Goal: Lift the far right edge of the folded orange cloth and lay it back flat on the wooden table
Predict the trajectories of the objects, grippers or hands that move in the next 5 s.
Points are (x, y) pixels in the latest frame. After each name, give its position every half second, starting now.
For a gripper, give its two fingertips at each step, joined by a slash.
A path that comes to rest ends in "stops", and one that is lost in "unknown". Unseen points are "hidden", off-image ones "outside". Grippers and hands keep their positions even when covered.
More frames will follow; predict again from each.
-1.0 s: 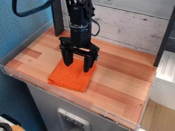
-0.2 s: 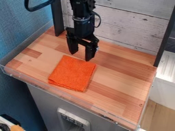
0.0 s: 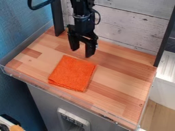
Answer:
black robot gripper: (74, 51)/(87, 57) (75, 44)/(86, 51) (75, 39)/(83, 44) (75, 43)/(77, 45) (75, 49)/(77, 50) (75, 54)/(77, 55) (80, 57)/(84, 58) (84, 57)/(91, 59) (87, 57)/(99, 61) (85, 52)/(104, 57) (85, 52)/(106, 58)

